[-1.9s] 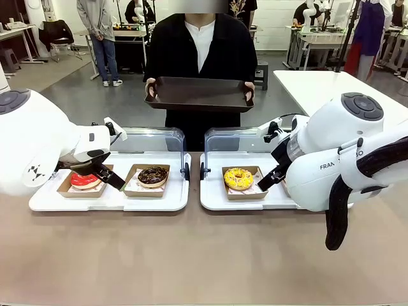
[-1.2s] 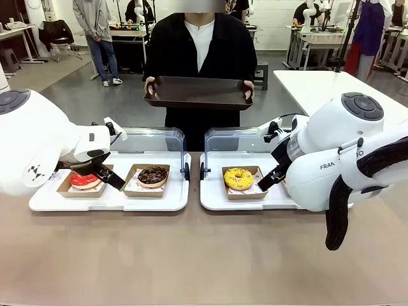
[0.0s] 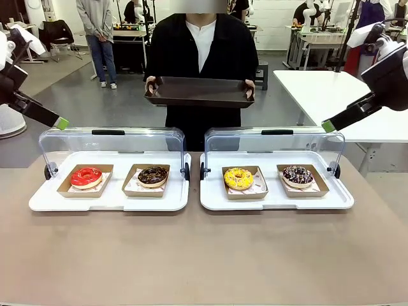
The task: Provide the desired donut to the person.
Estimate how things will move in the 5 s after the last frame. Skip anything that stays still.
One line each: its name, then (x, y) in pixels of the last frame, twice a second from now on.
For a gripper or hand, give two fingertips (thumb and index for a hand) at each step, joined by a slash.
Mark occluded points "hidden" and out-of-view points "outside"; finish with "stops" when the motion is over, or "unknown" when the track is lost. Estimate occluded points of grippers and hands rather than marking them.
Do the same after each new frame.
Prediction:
hand on the left: (152, 92)/(147, 91) (150, 92)/(145, 91) (154, 93)/(149, 91) (152, 94)/(147, 91) (150, 95)/(145, 92) (134, 81)/(128, 82) (117, 67)/(111, 71) (97, 91)/(88, 107) (91, 97)/(82, 116) (87, 98)/(78, 116) (85, 99)/(77, 117)
robot's left gripper: (64, 126)/(40, 111) (60, 120)/(40, 108) (21, 87)/(23, 82) (3, 86)/(21, 77) outside/(13, 73) outside/(17, 75) stops
robot's right gripper: (352, 112)/(326, 128) (359, 105)/(334, 119) (384, 50)/(375, 53) (371, 49)/(380, 58) (371, 62)/(381, 67) stops

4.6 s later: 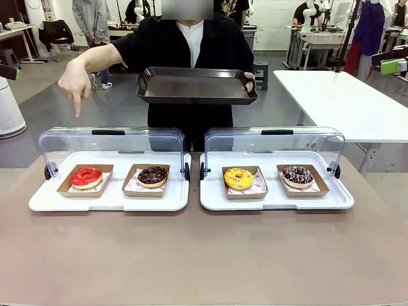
hand on the left: (86, 98)/(78, 117) (84, 99)/(76, 117) (88, 96)/(79, 115) (90, 97)/(82, 115) (92, 98)/(84, 117) (91, 100)/(83, 119) (92, 99)/(84, 118) stops
robot's left gripper: outside/(17, 76) outside/(17, 76) (6, 98)/(26, 86) (18, 145)/(46, 128) (42, 186)/(64, 166) (57, 195)/(75, 174) (57, 194)/(75, 173) (61, 194)/(80, 173) (64, 198)/(82, 177) (70, 199)/(88, 179) (75, 200)/(93, 181)

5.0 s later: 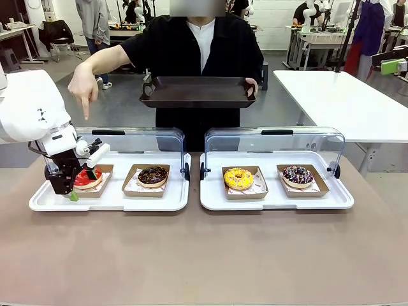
red-iced donut in cardboard box: (85, 180) (85, 180) (89, 180) (92, 180) (88, 177) (58, 166) (36, 137) (41, 98) (64, 91) (72, 87) (85, 78)
black serving tray with handles: (198, 92) (199, 93) (199, 93) (199, 93) (199, 93) (200, 94) (199, 96) (198, 101) (197, 109) (195, 116) (192, 118)
hand on the left: (94, 100)/(87, 119) (95, 101)/(89, 120) (96, 101)/(89, 121) (96, 102)/(90, 121) (98, 100)/(91, 117) (103, 91)/(95, 99) (133, 88)/(129, 98) (150, 90)/(146, 102) (143, 97)/(138, 109) (137, 103)/(132, 113) (136, 104)/(130, 115)
hand on the right: (246, 79)/(249, 96) (247, 80)/(249, 96) (247, 80)/(249, 96) (247, 80)/(249, 96) (247, 80)/(249, 96) (248, 81)/(250, 97) (247, 83)/(250, 99) (247, 87)/(251, 104) (252, 90)/(256, 112) (252, 95)/(257, 120) (249, 97)/(254, 122)
robot's left gripper: (75, 200)/(93, 181) (80, 201)/(96, 184) (84, 199)/(96, 187) (89, 196)/(92, 193) (90, 194)/(90, 194) (59, 179)/(59, 179) (28, 147)/(29, 147) (39, 98)/(39, 98) (68, 95)/(68, 95) (69, 96)/(69, 96) (71, 94)/(72, 93)

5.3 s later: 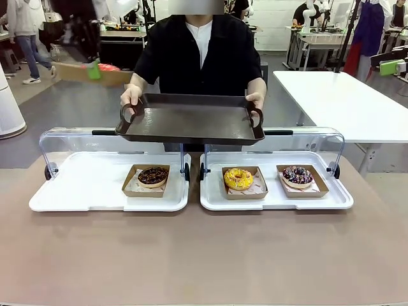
red-iced donut in cardboard box: (93, 73) (136, 83) (146, 98) (147, 106) (147, 111) (147, 112) (145, 113) (143, 113) (145, 112) (147, 110) (154, 103)
black serving tray with handles: (191, 119) (192, 118) (191, 117) (191, 117) (190, 117) (189, 116) (187, 116) (186, 116) (187, 114) (189, 113) (193, 107)
hand on the left: (135, 105)/(129, 115) (134, 103)/(129, 114) (133, 103)/(129, 114) (131, 102)/(127, 113) (130, 101)/(126, 113) (129, 99)/(124, 112) (127, 99)/(124, 112) (125, 99)/(121, 112) (127, 98)/(123, 110) (130, 96)/(125, 108) (139, 91)/(133, 101)
hand on the right: (247, 98)/(253, 124) (248, 97)/(255, 114) (247, 97)/(254, 114) (247, 97)/(254, 114) (246, 97)/(253, 113) (245, 96)/(252, 112) (244, 96)/(251, 112) (242, 96)/(249, 112) (242, 95)/(250, 111) (243, 94)/(251, 111) (243, 91)/(251, 105)
robot's left gripper: (96, 78)/(96, 77) (142, 82)/(142, 82) (152, 102)/(152, 101) (152, 113)/(155, 108) (151, 113)/(156, 106) (149, 113)/(158, 101) (147, 112)/(156, 100) (120, 95)/(131, 82) (85, 106)/(98, 91) (75, 115)/(88, 100) (75, 114)/(88, 99)

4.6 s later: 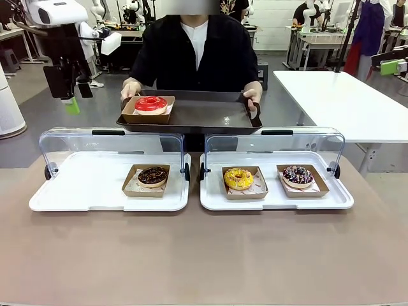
red-iced donut in cardboard box: (149, 109) (156, 102) (161, 98) (162, 99) (164, 100) (162, 98) (160, 96) (156, 94) (153, 94) stops
black serving tray with handles: (190, 113) (194, 105) (197, 101) (197, 103) (196, 104) (195, 100) (194, 98) (191, 97) (187, 98) stops
hand on the left: (131, 96)/(126, 107) (140, 90)/(135, 100) (147, 88)/(141, 96) (150, 90)/(144, 97) (152, 92)/(146, 98) (150, 89)/(144, 96) (149, 88)/(142, 95) (145, 87)/(139, 93) (141, 86)/(134, 93) stops
hand on the right: (244, 94)/(252, 110) (243, 90)/(251, 103) (241, 88)/(249, 100) (239, 90)/(246, 102) (237, 92)/(244, 105) (241, 97)/(242, 109) (246, 103)/(240, 115) (247, 108)/(238, 124) (245, 109)/(236, 124) stops
robot's left gripper: (75, 114)/(88, 99) (75, 114)/(88, 99) (46, 90)/(58, 77) outside/(9, 95) outside outside stops
robot's right gripper: (372, 62)/(381, 69) (372, 62)/(381, 69) (372, 62)/(381, 69) (372, 63)/(381, 69) (372, 63)/(380, 69) (372, 63)/(380, 69) (372, 63)/(380, 69) (372, 63)/(380, 69) (372, 63)/(380, 69) (372, 63)/(380, 69) (337, 81)/(347, 90)

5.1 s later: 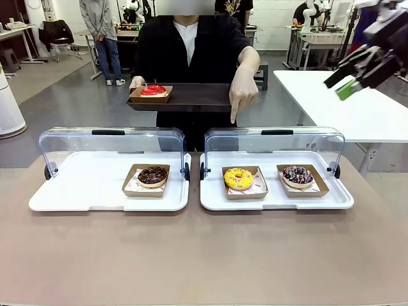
robot's right gripper: (326, 87)/(338, 97) (287, 133)/(301, 148) (267, 158)/(279, 177) (267, 158)/(279, 177) (266, 158)/(276, 177) (255, 173)/(260, 194) (257, 183)/(262, 203) (255, 178)/(261, 198) (255, 178)/(261, 198) (257, 182)/(262, 201) (255, 182)/(258, 201)

